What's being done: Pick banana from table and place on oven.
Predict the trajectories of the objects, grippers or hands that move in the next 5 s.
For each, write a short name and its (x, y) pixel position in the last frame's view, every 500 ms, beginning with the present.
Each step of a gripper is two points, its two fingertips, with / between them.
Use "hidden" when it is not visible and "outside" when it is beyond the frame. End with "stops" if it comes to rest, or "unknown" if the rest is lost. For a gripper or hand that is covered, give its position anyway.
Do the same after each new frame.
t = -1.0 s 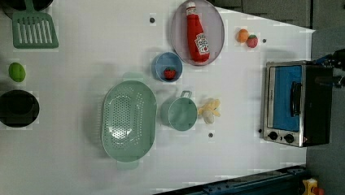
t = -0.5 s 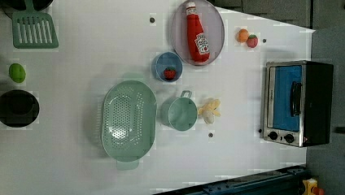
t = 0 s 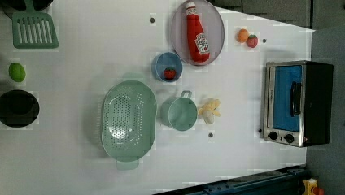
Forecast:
peeled plush banana: (209, 110) (209, 110) (209, 110) (209, 110) (212, 107) (218, 102) (239, 95) (307, 95) (337, 101) (338, 104) (332, 106)
robot gripper: outside (254, 105)/(268, 124) (234, 98)/(248, 116) (214, 100)/(228, 116) (209, 102)/(218, 113) (212, 102)/(217, 109) (231, 97)/(237, 104) (301, 94)/(306, 102) (332, 99)/(337, 106) (332, 104)/(336, 110) (326, 108)/(331, 113)

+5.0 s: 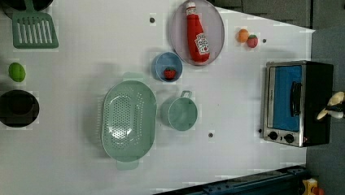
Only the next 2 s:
peeled plush banana: (333, 106) (324, 101) stops
robot gripper: (326, 108)/(330, 113) (325, 105)/(337, 114) (332, 102)/(343, 116) outside outside

